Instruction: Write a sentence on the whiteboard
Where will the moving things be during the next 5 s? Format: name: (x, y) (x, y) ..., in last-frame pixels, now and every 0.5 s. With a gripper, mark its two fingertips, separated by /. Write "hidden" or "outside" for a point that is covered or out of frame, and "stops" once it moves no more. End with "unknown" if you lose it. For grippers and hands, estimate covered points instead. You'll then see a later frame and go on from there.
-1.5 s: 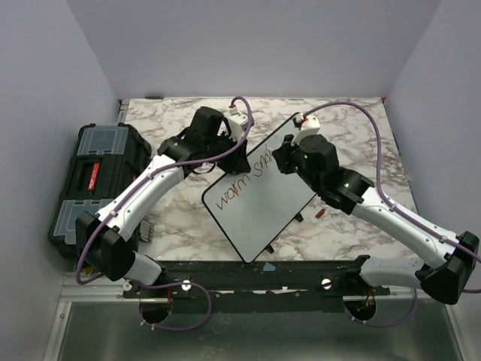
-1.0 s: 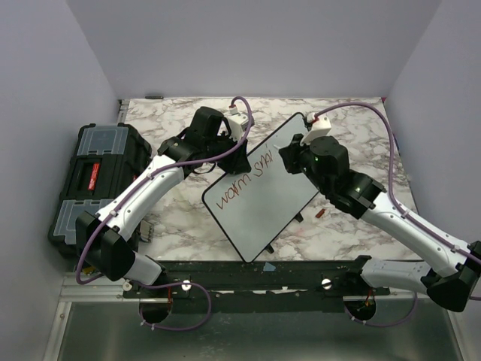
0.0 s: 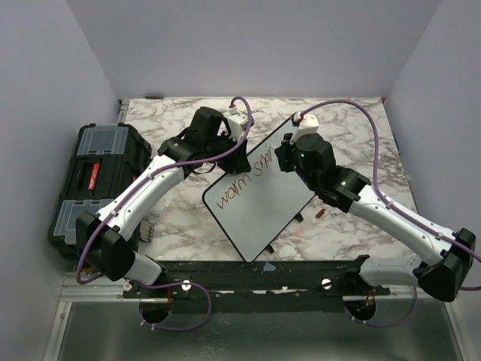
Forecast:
white marker with red ink: (281, 153) (283, 158) (286, 164) (287, 161) (288, 157) (288, 155) (287, 154) (288, 151) (288, 147) (286, 149) (286, 153)
robot's right gripper: (277, 149)/(279, 149) (281, 160)/(284, 160) (283, 162)/(285, 162) (282, 161)/(284, 160) (284, 155)/(286, 155) (285, 153)/(287, 153) (283, 151)/(285, 151) (285, 149)/(287, 149) (283, 146)/(285, 146) (280, 148)/(282, 148) (281, 154)/(283, 153)

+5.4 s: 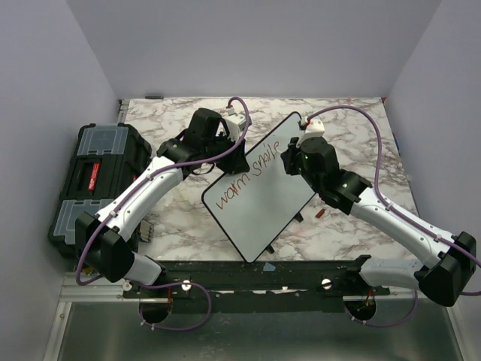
white marker with red ink: (287, 156) (294, 153) (302, 145) (298, 143) (294, 143) (293, 144) (292, 147) (292, 148) (295, 147) (294, 150) (294, 152)
robot's right gripper: (284, 154)/(286, 153) (292, 150)/(294, 150) (298, 143)/(300, 143) (293, 140)/(295, 140) (290, 140)/(292, 140) (288, 141)/(290, 141) (286, 145)/(288, 145) (287, 147)/(288, 147) (289, 146)/(291, 146) (291, 147)/(293, 147) (288, 151)/(290, 151)

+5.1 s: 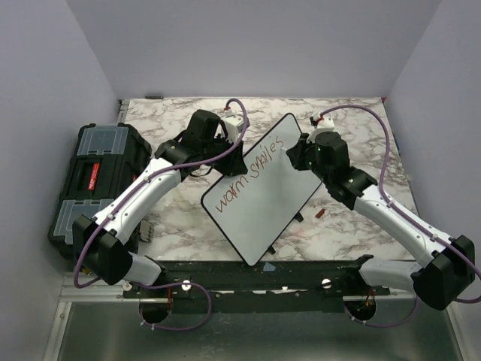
white marker with red ink: (293, 153) (304, 148) (301, 156) (281, 179) (261, 203) (241, 226) (239, 223) (239, 222) (241, 227) (242, 225) (241, 222)
robot's right gripper: (288, 152)/(289, 151) (300, 145)/(302, 145) (296, 154)/(298, 153) (272, 185)/(274, 185) (247, 220)/(249, 219) (237, 223)/(239, 222) (233, 218)/(235, 216) (234, 218)/(236, 216) (237, 225)/(239, 224) (237, 224)/(239, 223) (236, 216)/(238, 214)

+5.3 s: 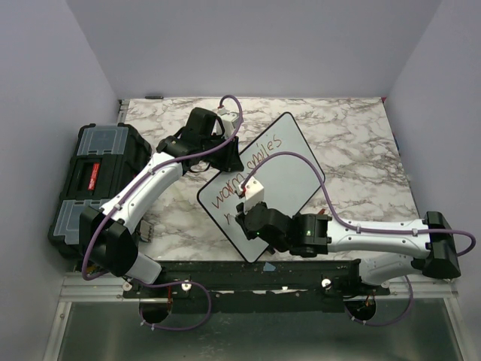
white marker with red ink: (240, 220) (245, 223) (247, 221) (245, 220) (246, 218) (246, 215) (244, 214) (244, 218) (247, 220) (251, 219) (252, 216)
robot's right gripper: (238, 216)/(239, 215) (241, 220)/(243, 219) (243, 217)/(244, 216) (242, 216)/(244, 215) (241, 215)/(243, 214) (243, 211)/(245, 210) (241, 211)/(243, 209) (239, 216)/(241, 215) (243, 217)/(245, 216) (247, 217)/(249, 216) (252, 208)/(254, 207)

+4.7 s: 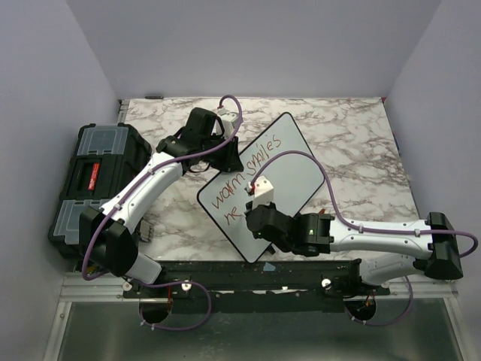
white marker with red ink: (252, 219) (253, 214) (254, 209) (254, 208) (251, 210) (251, 214) (255, 211) (252, 207) (253, 208) (256, 210) (260, 204)
robot's right gripper: (248, 216)/(250, 215) (253, 205)/(255, 204) (250, 205)/(252, 204) (249, 205)/(251, 204) (246, 207)/(248, 206) (246, 212)/(248, 211) (252, 209)/(254, 208) (248, 204)/(250, 203) (249, 205)/(251, 204) (253, 208)/(255, 207) (255, 202)/(257, 201)

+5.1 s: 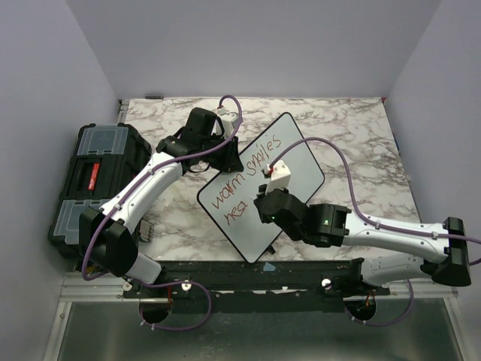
white marker with red ink: (261, 202) (260, 196) (255, 196) (254, 196) (256, 201) (258, 204) (259, 207) (260, 207) (260, 201) (261, 191) (263, 189)
robot's right gripper: (256, 200)/(258, 199) (256, 193)/(258, 192) (250, 193)/(252, 193) (249, 193)/(251, 193) (251, 199)/(253, 198) (252, 201)/(254, 201) (255, 206)/(257, 205) (256, 205)/(257, 204) (257, 199)/(259, 199) (258, 188)/(260, 188) (264, 187)/(266, 186)

